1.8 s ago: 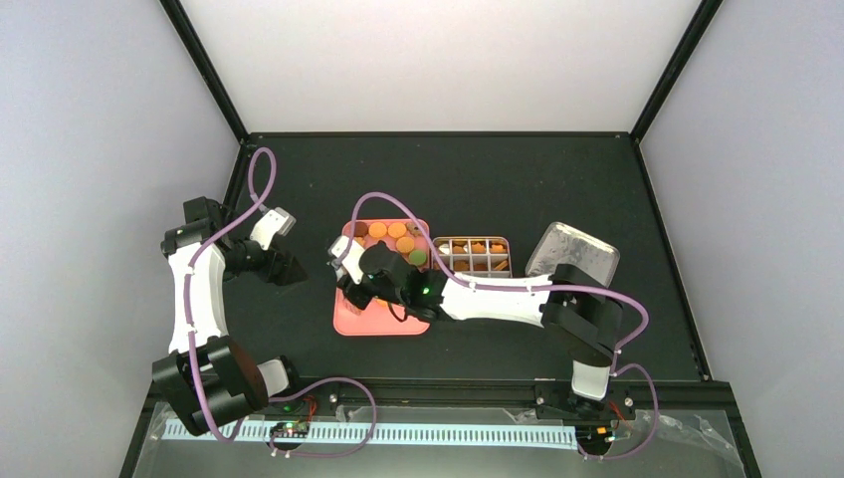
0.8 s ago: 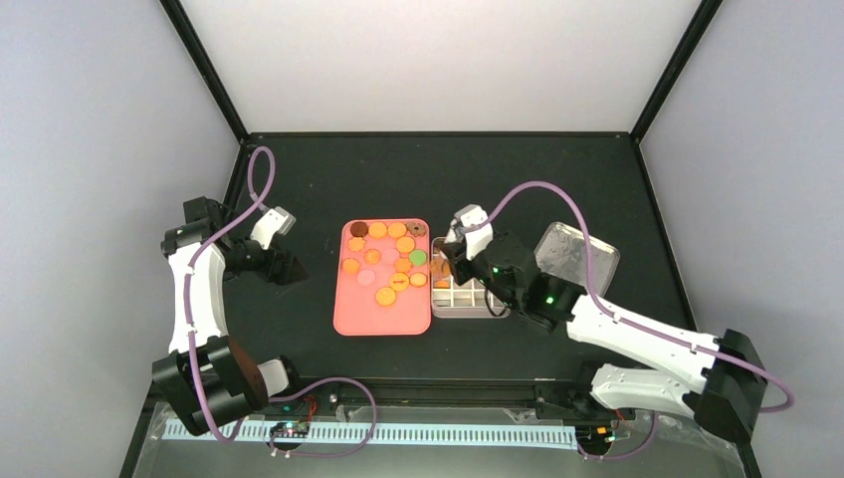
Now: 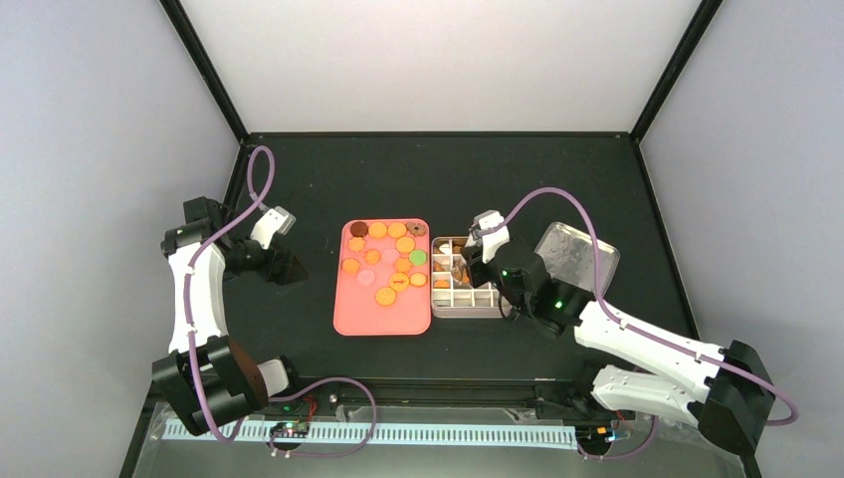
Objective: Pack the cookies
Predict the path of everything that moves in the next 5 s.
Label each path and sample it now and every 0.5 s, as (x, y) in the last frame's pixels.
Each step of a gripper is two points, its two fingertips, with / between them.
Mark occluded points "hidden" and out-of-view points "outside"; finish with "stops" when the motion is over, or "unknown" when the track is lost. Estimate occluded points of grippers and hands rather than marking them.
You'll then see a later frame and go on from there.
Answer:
metal tongs: (468, 263) (470, 263) (445, 256) (384, 268) (376, 279) (376, 280) (373, 289) (418, 259) (481, 261) stops
round orange cookie: (385, 296) (385, 296) (385, 296) (385, 296) (386, 296) (386, 297) (378, 305) (422, 273) (477, 275) stops
right gripper: (466, 254)/(476, 281) (466, 254)/(478, 282) (442, 248)/(456, 274) (376, 262)/(396, 282) (368, 273)/(385, 293) (368, 275)/(385, 295) (366, 285)/(383, 305) (415, 252)/(432, 278) (477, 252)/(487, 281) stops

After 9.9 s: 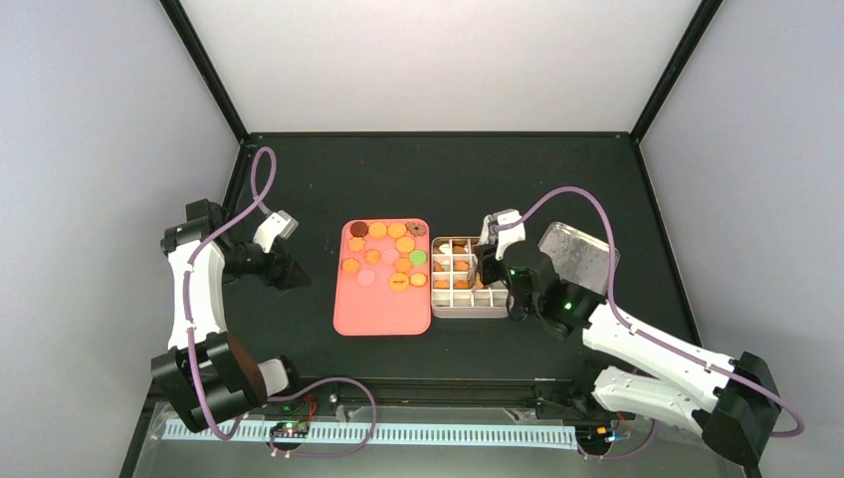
metal tongs: (481, 264) (478, 256) (473, 247) (471, 245) (479, 252) (486, 256) (493, 261) (497, 263) (493, 261) (483, 253) (475, 247)
right gripper: (477, 252)/(487, 281) (474, 243)/(480, 271) (469, 236)/(473, 261) (467, 236)/(471, 261) (473, 245)/(479, 270) (480, 250)/(485, 274) (487, 254)/(492, 278) (491, 258)/(496, 282) (486, 255)/(492, 279) (476, 247)/(481, 271) (469, 241)/(474, 264)

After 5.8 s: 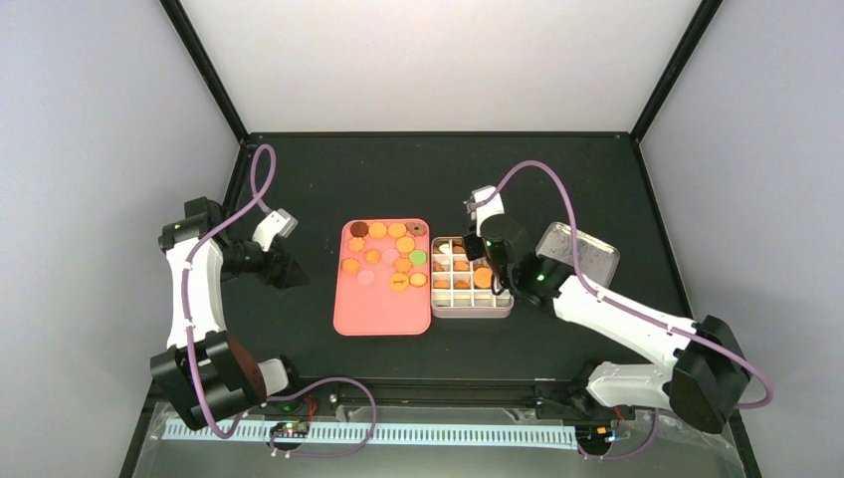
metal tongs: (472, 243) (482, 248) (483, 249) (480, 249) (486, 254) (491, 255) (490, 256) (457, 246) (387, 232) (361, 234) (364, 237)
right gripper: (467, 236)/(471, 259) (476, 240)/(481, 264) (477, 241)/(482, 264) (474, 241)/(480, 263) (480, 247)/(485, 271) (489, 248)/(494, 277) (488, 248)/(495, 278) (453, 237)/(464, 266) (381, 223)/(395, 246) (353, 225)/(368, 244) (356, 229)/(370, 247)

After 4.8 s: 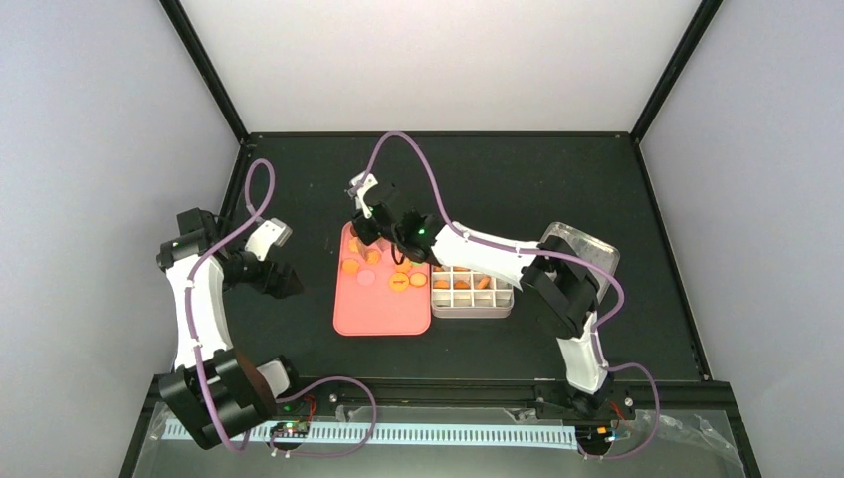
metal tongs: (361, 235) (366, 240) (396, 241) (465, 252) (497, 259) (508, 262) stops
scalloped orange cookie: (372, 256) (375, 260) (399, 260) (462, 270) (493, 274) (504, 280) stops
right gripper: (353, 226)/(368, 244) (359, 232)/(373, 249) (391, 233)/(405, 255) (462, 245)/(472, 272) (492, 253)/(497, 279) (502, 257)/(507, 282) stops

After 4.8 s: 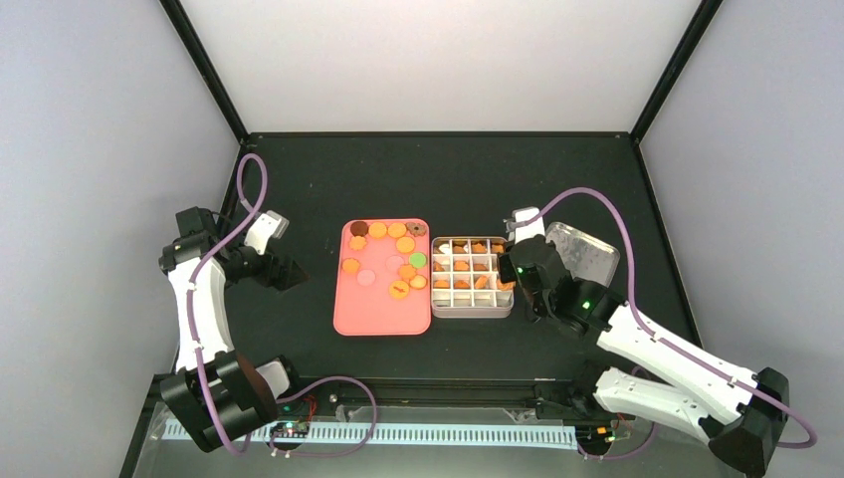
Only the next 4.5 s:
metal tongs: (506, 261) (504, 260) (493, 254) (437, 232) (363, 229) (348, 228) (349, 227) (359, 234) (403, 252) (443, 268)
small orange cookie: (357, 243) (357, 243) (357, 243) (357, 243) (357, 243) (358, 242) (358, 242) (366, 250) (405, 270) (442, 286)
right gripper: (501, 256)/(505, 281) (497, 255)/(503, 280) (486, 249)/(493, 274) (432, 221)/(441, 248) (354, 218)/(368, 240) (337, 216)/(352, 236) (337, 215)/(352, 233) (346, 220)/(361, 238) (394, 240)/(412, 261) (436, 259)/(455, 285)

